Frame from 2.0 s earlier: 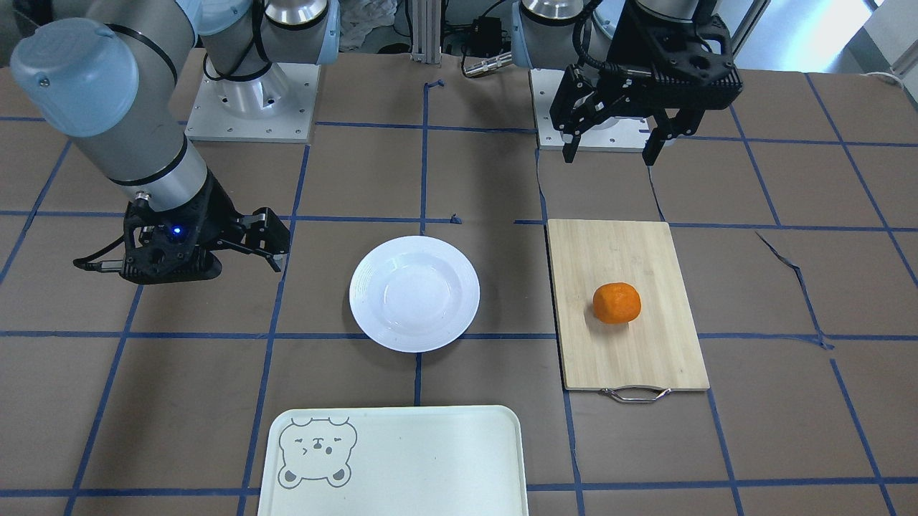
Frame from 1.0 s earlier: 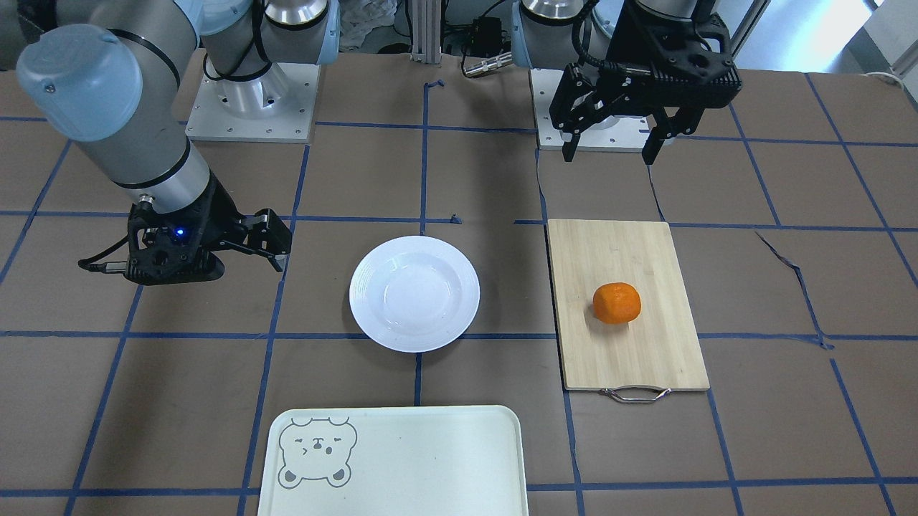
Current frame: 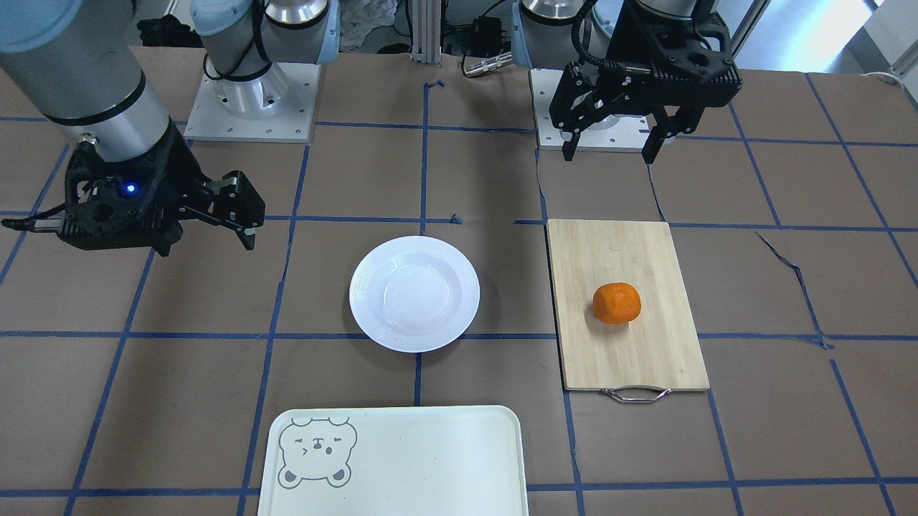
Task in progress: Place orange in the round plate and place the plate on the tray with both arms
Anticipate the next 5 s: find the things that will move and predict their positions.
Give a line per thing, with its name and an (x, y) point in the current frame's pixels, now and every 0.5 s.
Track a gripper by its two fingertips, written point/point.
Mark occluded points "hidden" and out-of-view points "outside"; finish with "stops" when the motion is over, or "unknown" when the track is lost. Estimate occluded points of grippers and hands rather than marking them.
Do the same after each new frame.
orange: (617, 302) (617, 302) (617, 302) (617, 302) (617, 302) (617, 304) (599, 307) (560, 305) (499, 298) (439, 290) (418, 289)
robot's left gripper: (644, 157)/(571, 157) (645, 158)/(572, 157) (655, 195)/(591, 200) (658, 266)/(603, 274) (648, 281)/(598, 290) (642, 289)/(594, 297) (632, 300)/(595, 306) (564, 283)/(526, 290) (472, 252)/(435, 259) (444, 265)/(408, 271) (450, 278)/(403, 288)
robot's right gripper: (250, 245)/(173, 250) (246, 241)/(168, 246) (249, 243)/(171, 248) (250, 243)/(173, 248) (251, 243)/(174, 249) (252, 244)/(176, 249) (251, 243)/(175, 249) (252, 244)/(176, 249) (252, 244)/(177, 249) (259, 249)/(186, 254) (288, 277)/(223, 284)

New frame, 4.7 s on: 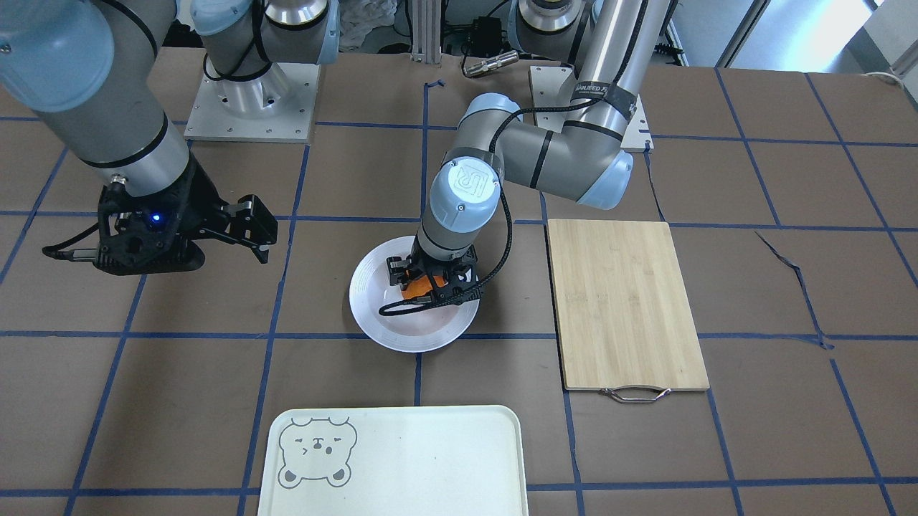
orange: (419, 288) (418, 289) (418, 289) (417, 290) (417, 290) (417, 290) (425, 291) (431, 304) (429, 327) (424, 391) (423, 451)
white round plate: (415, 294) (415, 294) (415, 294) (415, 294) (415, 294) (415, 294) (419, 295) (416, 307) (400, 332) (397, 403) (399, 461)
robot's left gripper: (441, 274)/(405, 281) (464, 283)/(414, 294) (567, 267)/(509, 278) (627, 222)/(562, 234) (628, 179)/(559, 183) (637, 161)/(567, 166) (642, 159)/(572, 164) (644, 156)/(574, 161) (654, 163)/(583, 171) (659, 154)/(587, 162) (661, 152)/(589, 160)
robot's right gripper: (265, 258)/(194, 264) (297, 283)/(235, 290) (334, 293)/(283, 300) (367, 285)/(323, 294) (377, 280)/(336, 287) (390, 288)/(351, 291) (390, 293)/(361, 292) (381, 297)/(377, 297) (362, 321)/(359, 321) (350, 396)/(347, 396) (358, 468)/(355, 467)

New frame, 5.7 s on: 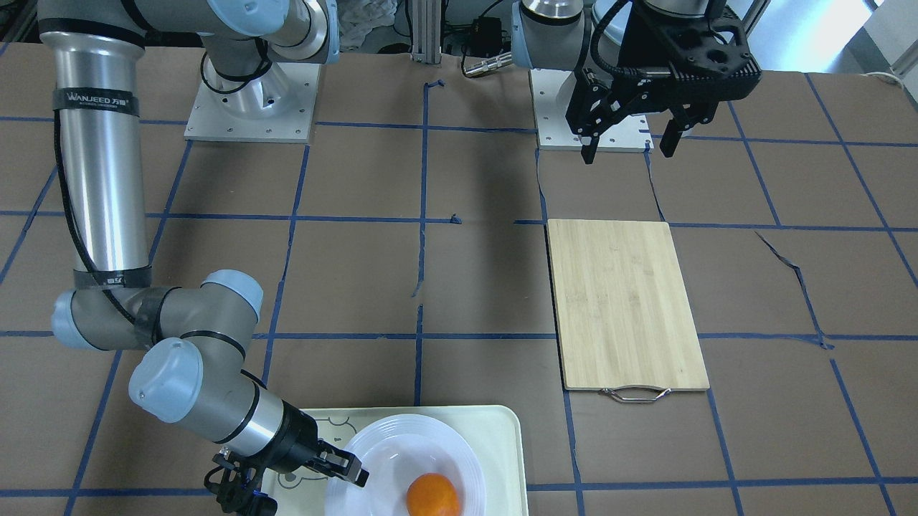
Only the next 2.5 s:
robot's right gripper: (364, 479)/(357, 477) (362, 497)/(322, 491) (293, 473)/(229, 477) (250, 352)/(175, 355) (226, 250)/(142, 257) (225, 231)/(141, 238)

